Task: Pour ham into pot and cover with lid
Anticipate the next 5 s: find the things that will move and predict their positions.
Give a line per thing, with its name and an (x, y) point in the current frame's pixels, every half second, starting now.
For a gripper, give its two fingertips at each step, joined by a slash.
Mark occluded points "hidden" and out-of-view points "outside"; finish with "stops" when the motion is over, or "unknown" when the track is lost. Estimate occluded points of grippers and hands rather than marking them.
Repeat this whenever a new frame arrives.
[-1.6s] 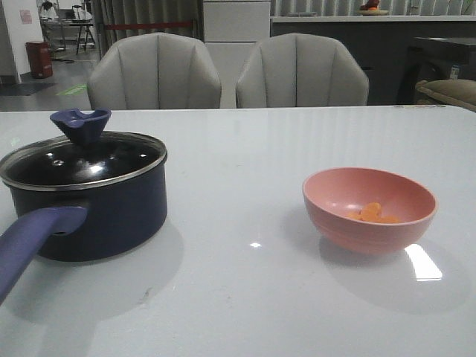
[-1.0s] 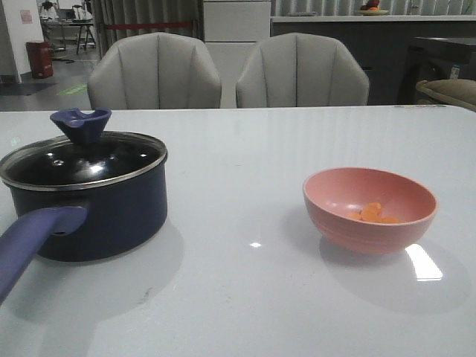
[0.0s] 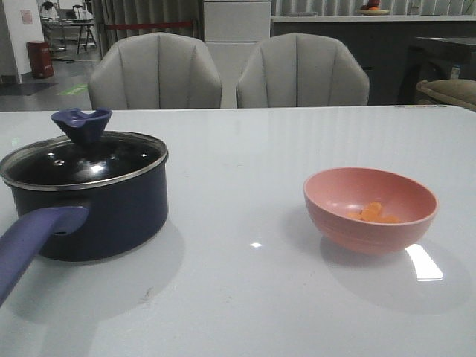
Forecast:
glass lid with blue knob: (83, 155) (83, 155) (83, 155) (83, 155) (83, 155) (83, 155) (83, 155) (83, 155) (83, 155) (82, 151) (73, 129)
robot's left gripper: outside outside outside outside outside (26, 83)/(83, 73) (107, 127)/(157, 123) (110, 149)/(160, 146) (117, 170)/(163, 167) (121, 164)/(161, 161) (81, 118)/(123, 118)

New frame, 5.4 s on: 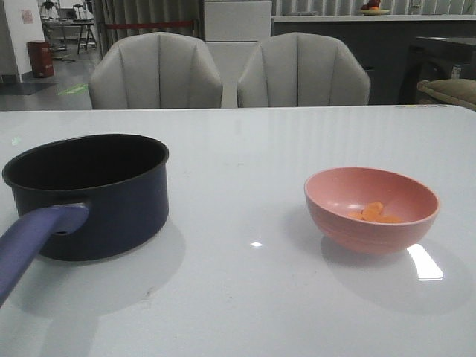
robot's right gripper: outside outside outside outside outside outside outside outside outside outside (471, 114)/outside

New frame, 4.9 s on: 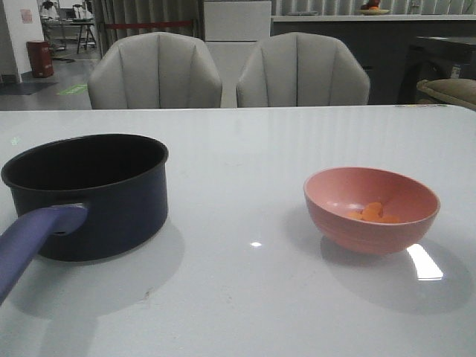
pink bowl: (370, 210) (370, 210) (367, 207) (319, 124) (238, 68) (153, 49) (73, 34) (75, 40) (76, 40) (100, 51) (136, 70)
orange ham slices: (373, 216) (373, 216) (371, 214) (323, 132) (245, 86) (165, 83) (90, 81) hidden hidden hidden hidden
robot's right gripper: outside (400, 161)/(437, 162) (402, 178)/(418, 179) (376, 111)/(391, 113) (222, 2)/(237, 5) outside outside outside outside outside outside

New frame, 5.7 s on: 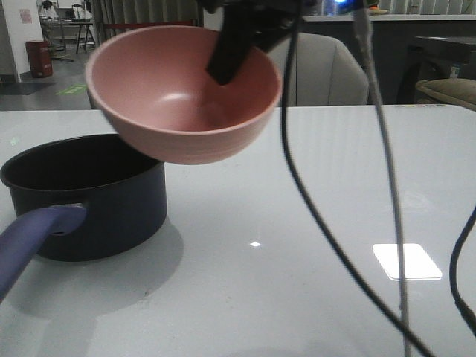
pink bowl: (184, 94) (283, 120) (330, 188) (343, 209) stops
robot's right gripper: (214, 36)/(228, 34) (357, 73)/(372, 73) (375, 153)/(389, 155) (366, 164)/(396, 166) outside outside stops

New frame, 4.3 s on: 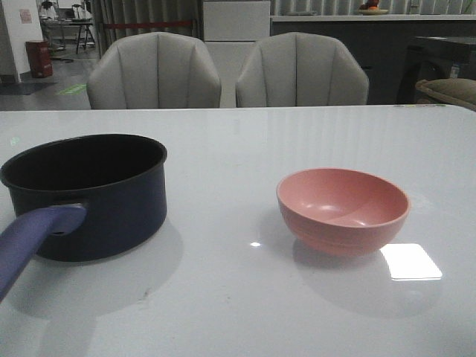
glass lid with blue knob: hidden hidden hidden hidden hidden hidden hidden hidden hidden (51, 109) (64, 126)
robot's left gripper: outside outside outside outside outside outside outside outside outside (80, 116)/(118, 113) (122, 143)/(159, 143)

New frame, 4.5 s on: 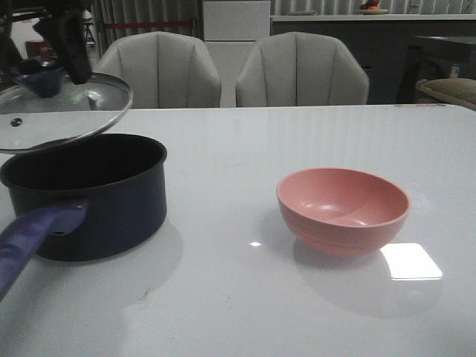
glass lid with blue knob: (51, 109) (63, 126) (76, 142) (84, 152) stops
robot's left gripper: (79, 115)/(117, 113) (122, 143)/(159, 143) (128, 157)/(165, 157) (128, 155)/(165, 156) (124, 152)/(165, 154) (117, 109)/(159, 109) outside outside outside stops

